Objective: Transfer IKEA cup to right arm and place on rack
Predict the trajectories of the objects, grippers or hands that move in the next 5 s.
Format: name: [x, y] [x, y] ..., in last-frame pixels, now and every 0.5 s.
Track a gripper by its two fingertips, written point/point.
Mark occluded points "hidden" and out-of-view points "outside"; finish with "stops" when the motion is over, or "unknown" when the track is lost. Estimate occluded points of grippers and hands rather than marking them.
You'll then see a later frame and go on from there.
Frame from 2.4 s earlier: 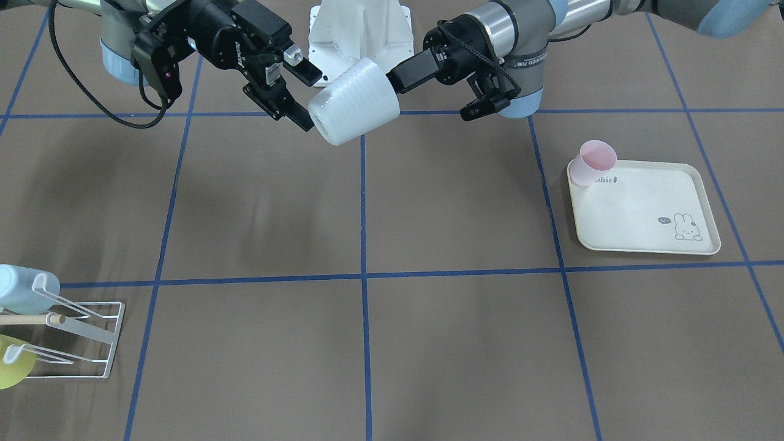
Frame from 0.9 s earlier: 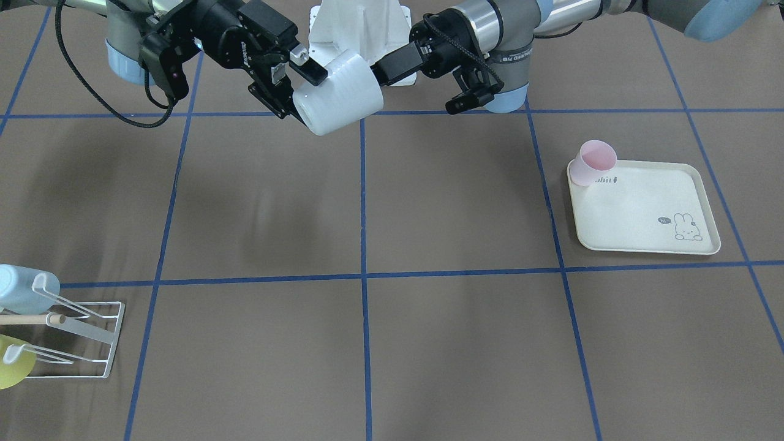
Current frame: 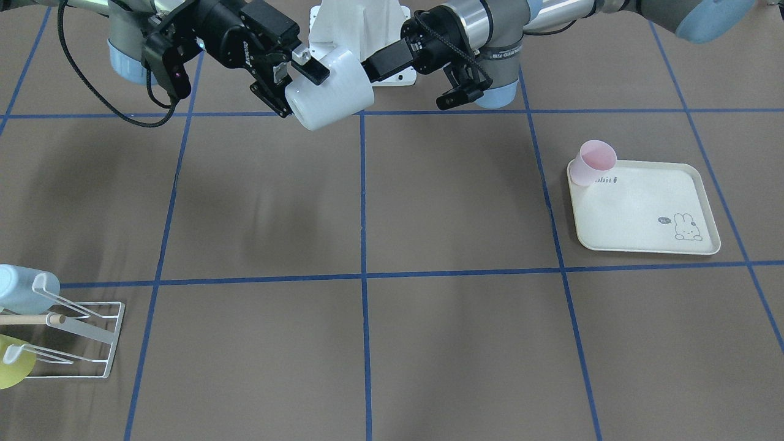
white cup: [330, 89] [327, 88] [324, 87] [318, 89] [264, 134] [211, 179] [134, 218] [47, 253] [37, 258] [31, 262] [25, 266]
robot's left gripper: [335, 88]/[335, 88] [332, 87]/[333, 86] [330, 87]/[337, 80] [334, 84]/[352, 69] [339, 81]/[357, 61] [341, 81]/[357, 57] [349, 91]/[359, 60] [357, 105]/[352, 67] [373, 127]/[352, 90] [380, 136]/[355, 101] [382, 138]/[357, 103]
robot's right gripper: [325, 82]/[320, 122] [326, 83]/[321, 122] [326, 89]/[323, 119] [320, 92]/[317, 123] [304, 107]/[299, 139] [229, 176]/[215, 202] [120, 233]/[95, 246] [42, 264]/outside outside outside [28, 282]/outside

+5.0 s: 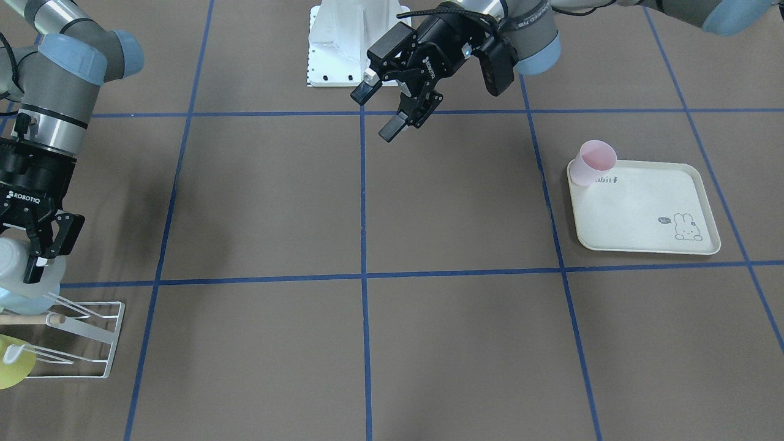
white cup: [24, 266] [28, 270] [32, 275] [37, 279] [45, 283] [53, 286] stops
robot's left gripper: [382, 138]/[357, 103] [383, 139]/[358, 104] [386, 140]/[360, 106] [386, 140]/[361, 107] [386, 140]/[361, 107] [386, 140]/[361, 107] [415, 139]/[386, 106] [494, 151]/[450, 127] [591, 153]/[545, 131] [634, 159]/[589, 139] [649, 175]/[607, 155]
robot's right gripper: [27, 282]/outside [37, 289]/outside [41, 293]/outside [45, 293]/outside [59, 294]/[0, 282] [70, 289]/[9, 280] [73, 260]/[4, 251] [102, 201]/[31, 197] [179, 147]/[116, 159] [252, 124]/[198, 145] [317, 120]/[269, 144]

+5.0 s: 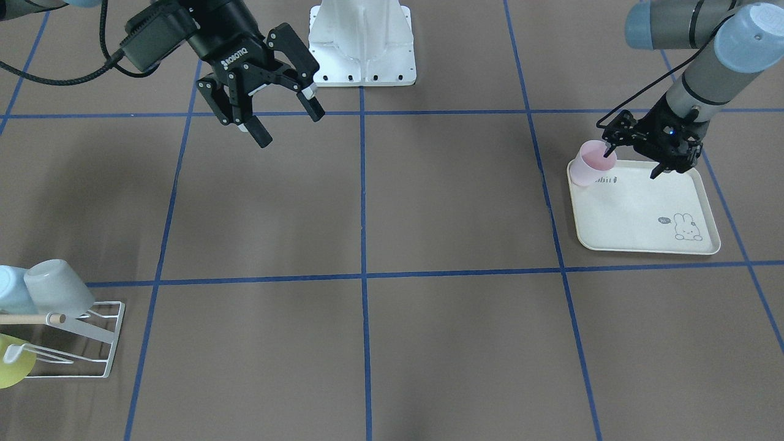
pink cup: [593, 163] [593, 163] [593, 163] [593, 163] [593, 163] [593, 163] [593, 163] [592, 163] [592, 163] [610, 162] [629, 162]
robot's left gripper: [649, 175]/[606, 155] [652, 177]/[610, 157] [651, 182]/[610, 163] [649, 182]/[608, 163] [645, 181]/[605, 163] [639, 180]/[600, 161] [631, 178]/[597, 161] [617, 174]/[600, 166] [613, 172]/[602, 166] [607, 164]/[606, 164] [639, 143]/[638, 143]
robot's right gripper: [316, 120]/[268, 144] [340, 118]/[299, 146] [341, 117]/[302, 144] [341, 116]/[302, 144] [340, 116]/[301, 143] [340, 113]/[301, 141] [339, 112]/[301, 140] [338, 113]/[299, 141] [338, 113]/[299, 141] [338, 111]/[299, 140] [336, 104]/[298, 134]

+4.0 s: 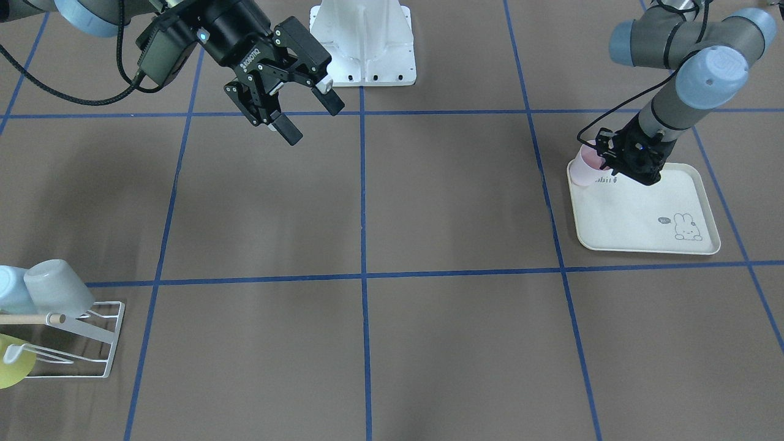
pink cup: [590, 163] [609, 162] [628, 162] [644, 163] [615, 190] [587, 216] [559, 199] [532, 183] [494, 159] [456, 134] [419, 109]
robot's left gripper: [613, 172]/[602, 166] [607, 165]/[606, 165] [635, 143]/[634, 143] [669, 161]/[667, 161] [642, 193]/[641, 193] [600, 206]/[600, 206] [559, 199]/[559, 198] [524, 180]/[524, 180] [479, 138]/[480, 137] [443, 113]/[444, 112] [413, 115]/[414, 114]
robot's right gripper: [338, 113]/[299, 141] [338, 112]/[299, 140] [336, 104]/[298, 134] [337, 98]/[299, 130] [338, 97]/[300, 128] [337, 97]/[299, 129] [338, 90]/[304, 123] [340, 81]/[319, 120] [345, 72]/[334, 116] [355, 78]/[348, 120] [366, 94]/[355, 131]

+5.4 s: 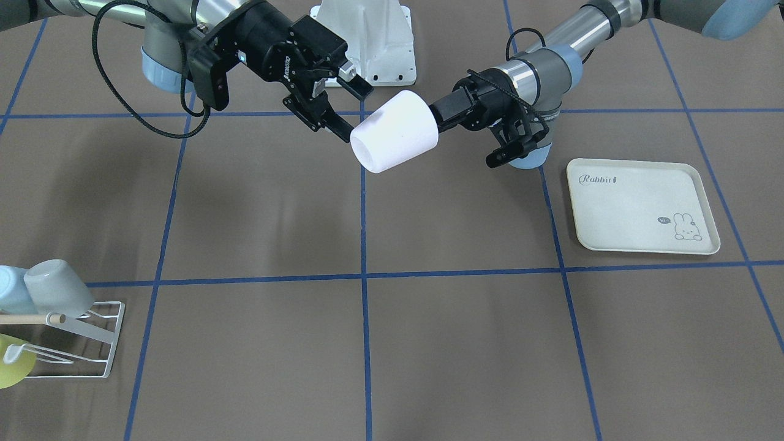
pink cup: [394, 131] [383, 127] [373, 123] [366, 120] [363, 118] [361, 117] [360, 115] [359, 113] [359, 110] [334, 124] [301, 144]
robot's left gripper: [391, 136]/[392, 136] [383, 136]/[383, 135] [369, 128]/[369, 127] [365, 123]/[365, 122] [361, 123]/[361, 122] [360, 120]/[360, 120] [359, 119]/[359, 118] [359, 117]/[359, 117] [357, 115]/[358, 114] [355, 116]/[370, 97] [358, 117]/[380, 89]
robot's right gripper: [368, 98]/[353, 137] [365, 102]/[349, 142] [363, 107]/[347, 146] [363, 110]/[347, 149] [364, 110]/[348, 148] [363, 111]/[348, 149] [362, 111]/[347, 149] [362, 111]/[347, 149] [364, 122]/[352, 149] [359, 123]/[348, 151] [347, 129]/[337, 158]

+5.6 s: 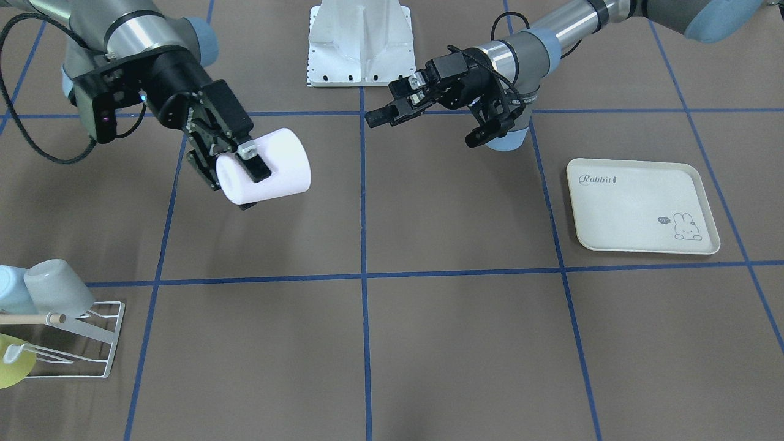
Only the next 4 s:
pink cup: [263, 167] [164, 224] [75, 278] [32, 311] [9, 335] [1, 352] [4, 365] [7, 369] [11, 365]
robot's left gripper: [367, 120]/[390, 91] [382, 134]/[401, 99] [395, 144]/[403, 102] [440, 145]/[428, 98] [544, 172]/[509, 135] [614, 179]/[572, 145] stops
robot's right gripper: [264, 180]/[252, 205] [162, 240]/[138, 254] [72, 297]/[28, 293] [2, 344]/outside outside outside outside outside outside

